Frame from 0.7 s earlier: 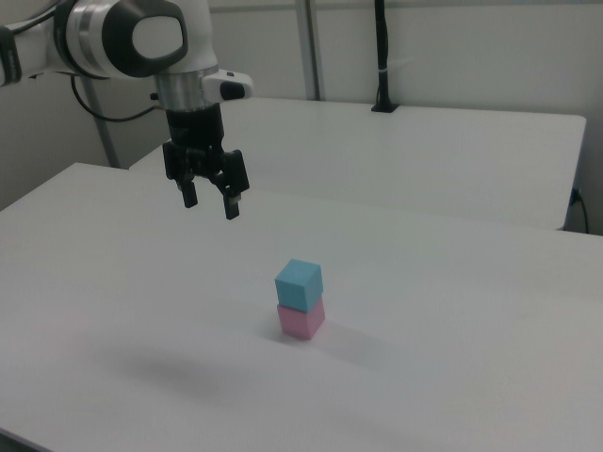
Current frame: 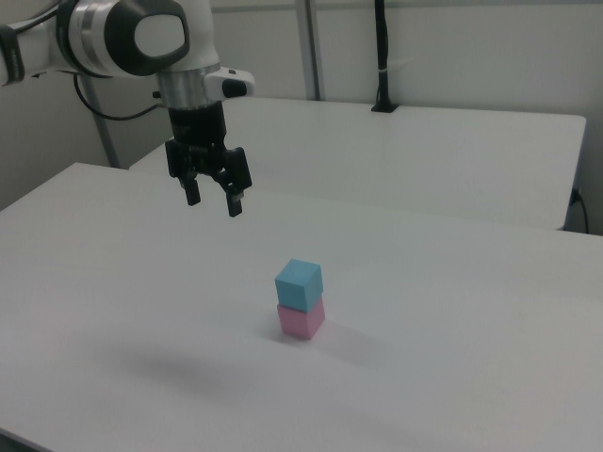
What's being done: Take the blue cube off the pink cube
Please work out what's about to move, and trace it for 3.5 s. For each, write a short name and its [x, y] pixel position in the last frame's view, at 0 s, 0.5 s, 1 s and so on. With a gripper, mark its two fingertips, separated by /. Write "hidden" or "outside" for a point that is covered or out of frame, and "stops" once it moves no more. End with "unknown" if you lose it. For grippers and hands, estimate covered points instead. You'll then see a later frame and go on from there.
blue cube: [299, 285] [299, 285] [299, 285] [303, 283] [316, 277] [329, 270] [337, 266] [337, 266]
gripper: [236, 214]/[198, 204] [279, 222]/[243, 212] [317, 260]/[279, 252] [312, 287]/[285, 282] [326, 253]/[302, 247] [346, 269]/[324, 266] [349, 252]/[313, 244] [272, 205]/[234, 193]

